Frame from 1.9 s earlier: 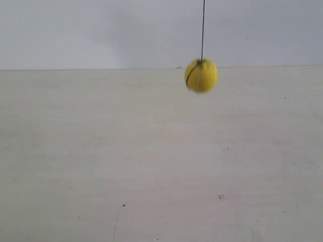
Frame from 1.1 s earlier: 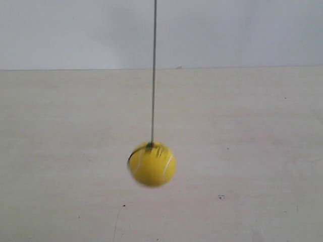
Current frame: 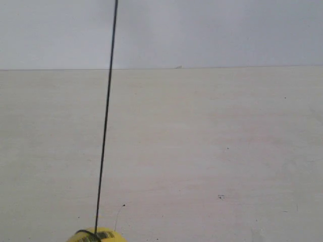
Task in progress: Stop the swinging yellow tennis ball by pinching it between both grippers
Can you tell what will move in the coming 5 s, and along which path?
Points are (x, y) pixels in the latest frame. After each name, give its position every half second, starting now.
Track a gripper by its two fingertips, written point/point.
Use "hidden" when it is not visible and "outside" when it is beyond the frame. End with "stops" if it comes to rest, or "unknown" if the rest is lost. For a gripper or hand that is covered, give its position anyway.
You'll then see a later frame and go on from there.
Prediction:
yellow tennis ball: (97, 241) (208, 44) (141, 202) (174, 153) (212, 70) (180, 134) (158, 194) (185, 146) (181, 139) (178, 130) (177, 121)
robot's left gripper: outside (36, 72)/(37, 74) (119, 150)/(119, 151) (138, 164)/(138, 166) (144, 134)/(144, 136) (179, 136)/(179, 139) (184, 143)/(184, 146) (185, 149)/(185, 151) (185, 151)/(185, 154) (173, 156)/(174, 159) (166, 139)/(166, 141)
robot's right gripper: outside outside (242, 144)/(242, 144) (230, 159)/(230, 159) (231, 140)/(231, 140) (224, 137)/(224, 137) (202, 138)/(202, 138) (200, 124)/(200, 124) (200, 137)/(200, 137) (200, 140)/(200, 140) (200, 140)/(200, 140)

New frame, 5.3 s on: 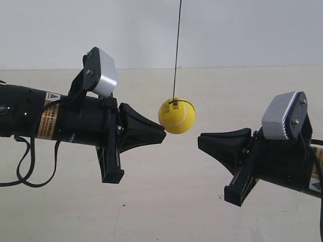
yellow tennis ball: (177, 115) (179, 121) (181, 126) (182, 130) (182, 131) (181, 133) (180, 137) (179, 142) (182, 143) (188, 141) (194, 139)
robot's left gripper: (162, 133)/(163, 135) (158, 131)/(159, 133) (162, 130)/(163, 132) (163, 130)/(164, 132) (164, 130)/(165, 132) (164, 130)/(165, 132) (154, 124)/(155, 126) (131, 107)/(133, 109) (72, 60)/(74, 63) outside outside
robot's right gripper: (200, 140)/(200, 140) (200, 141)/(200, 141) (199, 142)/(199, 142) (199, 142)/(199, 142) (199, 142)/(199, 142) (199, 142)/(199, 142) (201, 140)/(201, 140) (210, 131)/(210, 131) (243, 80)/(243, 80) outside outside

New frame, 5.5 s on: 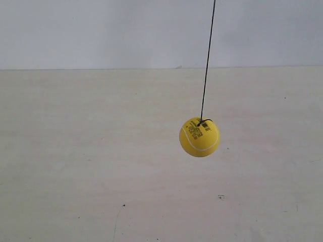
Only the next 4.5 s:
yellow tennis ball: (199, 137) (191, 138) (195, 139) (201, 140) (202, 139) (202, 138) (199, 140) (196, 142) stops

